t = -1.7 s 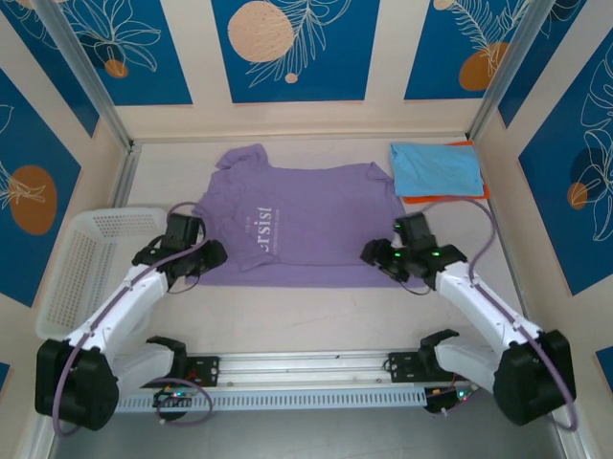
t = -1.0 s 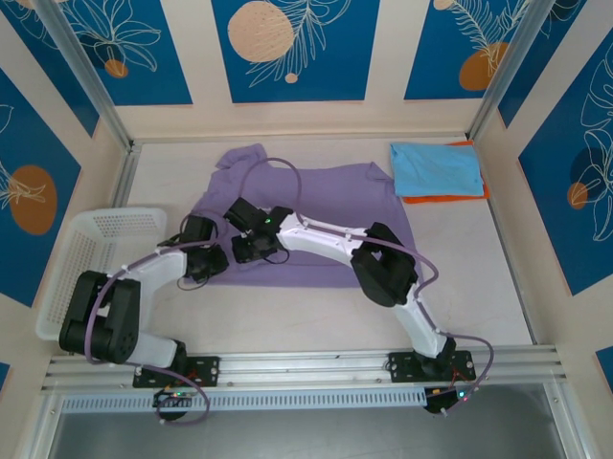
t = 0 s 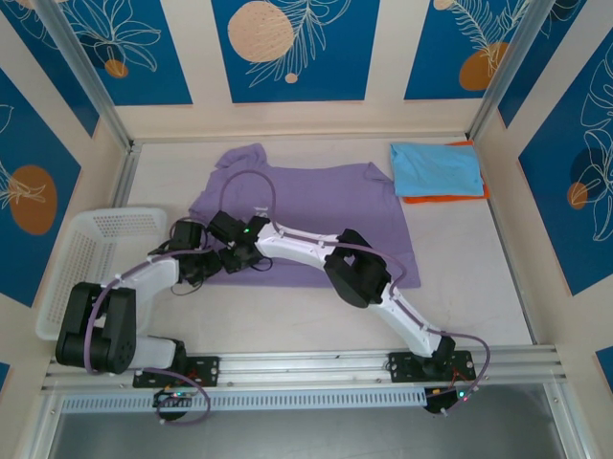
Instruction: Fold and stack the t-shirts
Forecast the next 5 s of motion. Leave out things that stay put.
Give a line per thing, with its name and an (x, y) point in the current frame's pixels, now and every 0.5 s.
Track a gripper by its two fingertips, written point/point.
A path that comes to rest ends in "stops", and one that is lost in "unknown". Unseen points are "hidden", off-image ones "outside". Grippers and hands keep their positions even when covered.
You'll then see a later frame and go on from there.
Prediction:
purple t-shirt: (299, 225) (298, 225) (298, 225) (297, 225) (296, 225) (296, 226) (296, 226) (296, 227) (288, 244) (291, 249) (293, 251)
robot's left gripper: (214, 269)/(215, 268) (213, 269)/(214, 268) (212, 269)/(214, 268) (211, 269)/(212, 268) (207, 271)/(210, 268) (200, 255)/(210, 250) (239, 260)/(247, 258) (226, 276)/(235, 274) (213, 301)/(223, 298) (211, 288)/(227, 283) (220, 197)/(244, 185)
robot's right gripper: (232, 265)/(243, 260) (239, 261)/(240, 261) (250, 244)/(250, 244) (264, 233)/(265, 233) (283, 216)/(296, 218) (313, 236)/(325, 239) (348, 278)/(360, 281) (356, 280)/(367, 285) (351, 298)/(363, 304) (356, 283)/(378, 292) (373, 200)/(387, 205)

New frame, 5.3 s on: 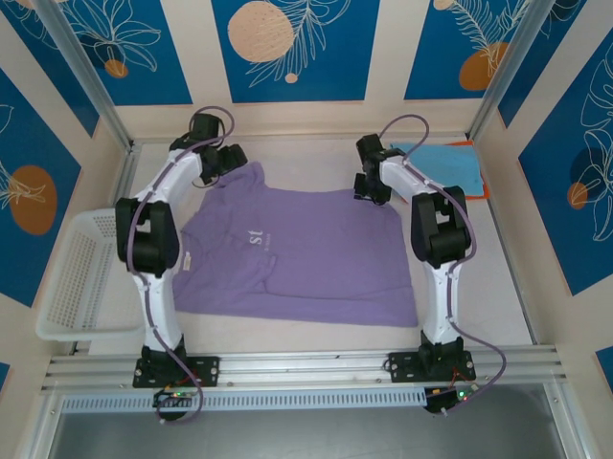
robot's left gripper: (216, 175)/(240, 162) (217, 164)/(240, 154) (218, 173)/(238, 164) (220, 173)/(239, 165) (225, 169)/(238, 164) (236, 167)/(236, 167) (268, 189)/(282, 194) (198, 190)/(218, 180) (216, 206)/(229, 194) (218, 199)/(229, 189) (220, 192)/(225, 188)
robot's right gripper: (363, 197)/(375, 198) (362, 197)/(372, 198) (366, 200)/(373, 201) (371, 200)/(371, 200) (375, 189)/(375, 189) (376, 197)/(376, 197) (375, 206)/(375, 206) stops

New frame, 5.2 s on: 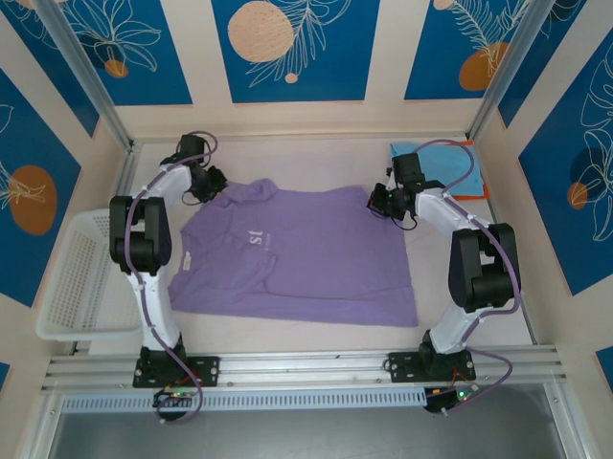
purple t-shirt: (294, 253) (293, 252) (293, 251) (293, 251) (293, 257) (293, 263) stops
robot's left gripper: (221, 192)/(224, 189) (224, 178)/(224, 178) (226, 134)/(226, 134) (228, 158)/(228, 158) (209, 197)/(209, 197) (198, 216)/(198, 216) (192, 224)/(192, 224) (171, 243)/(181, 226) (220, 211)/(231, 203) (214, 219)/(222, 213) (204, 214)/(217, 205)
robot's right gripper: (372, 205)/(372, 205) (378, 195)/(378, 195) (389, 191)/(389, 191) (388, 193)/(389, 193) (398, 215)/(398, 215) (403, 216)/(403, 216) (406, 228)/(406, 228) (414, 229)/(423, 239) (382, 221)/(387, 224) (388, 224)/(393, 228) (389, 214)/(400, 223)

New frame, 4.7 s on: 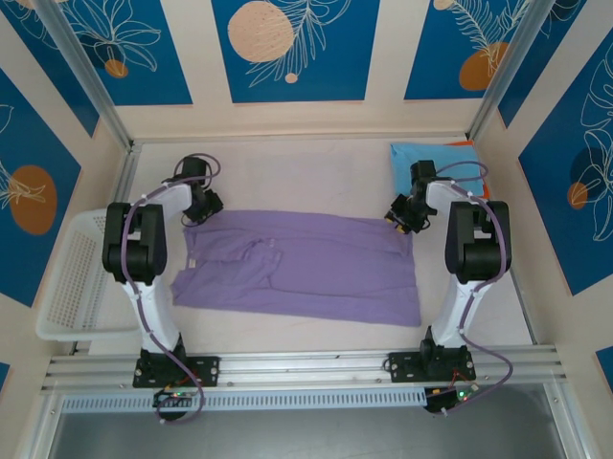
robot's left gripper: (207, 216)/(215, 210) (204, 203)/(221, 191) (213, 240)/(228, 233) (203, 239)/(220, 229) (199, 239)/(215, 228) (199, 239)/(215, 228) (198, 239)/(216, 227) (198, 242)/(216, 230) (197, 242)/(217, 229) (190, 241)/(212, 227) (210, 222)/(225, 215)
robot's right gripper: (391, 221)/(398, 227) (382, 202)/(394, 212) (272, 260)/(278, 262) (245, 262)/(251, 265) (243, 260)/(249, 263) (241, 256)/(246, 258) (245, 256)/(245, 256) (243, 251)/(243, 251) (248, 257)/(248, 257) (254, 272)/(264, 275) (303, 226)/(312, 231)

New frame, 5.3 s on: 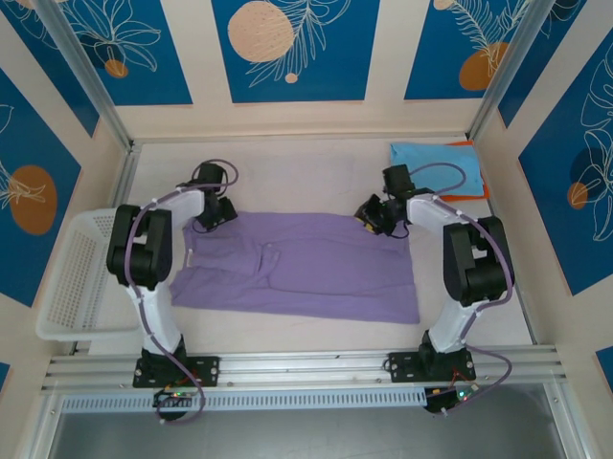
purple t-shirt: (296, 265) (293, 258) (291, 254) (291, 254) (293, 255) (300, 256) (305, 257) (305, 257) (310, 256) (304, 240) (301, 235)
robot's left gripper: (217, 222)/(229, 216) (216, 206)/(229, 200) (228, 180)/(244, 174) (239, 185)/(259, 178) (233, 205)/(250, 200) (274, 179)/(290, 175) (295, 182)/(318, 179) (238, 203)/(257, 197) (248, 200)/(264, 195) (264, 172)/(282, 166) (254, 166)/(281, 156)
robot's right gripper: (357, 219)/(364, 225) (385, 232)/(391, 241) (393, 224)/(401, 236) (354, 234)/(365, 239) (345, 241)/(356, 245) (332, 270)/(343, 274) (331, 272)/(346, 277) (308, 293)/(320, 293) (289, 307)/(298, 307) (258, 279)/(269, 283) (285, 270)/(300, 273)

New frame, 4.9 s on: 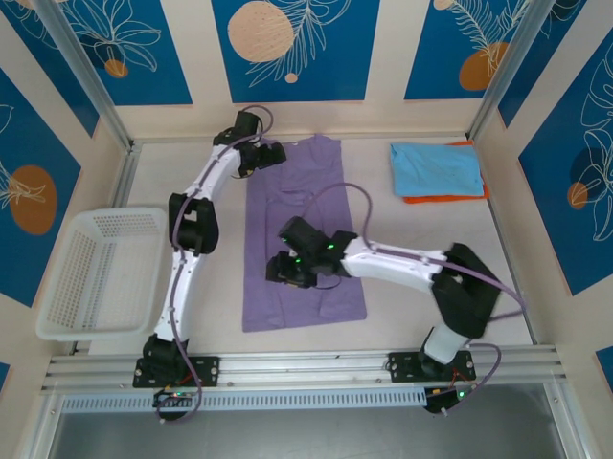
robot's left gripper: (255, 169)/(281, 159) (267, 177)/(294, 172) (338, 217)/(353, 218) (341, 214)/(357, 216) (334, 217)/(359, 220) (276, 240)/(300, 240) (236, 304)/(252, 303) (238, 316)/(252, 314) (243, 319)/(258, 319) (246, 326)/(256, 326) (253, 326)/(253, 326)
robot's right gripper: (271, 277)/(286, 280) (349, 288)/(359, 293) (352, 301)/(359, 304) (352, 311)/(357, 313) (350, 310)/(364, 316) (363, 292)/(377, 300) (363, 302)/(375, 309) (364, 306)/(372, 311) (363, 307)/(370, 310) (364, 306)/(364, 307) (365, 312)/(365, 312)

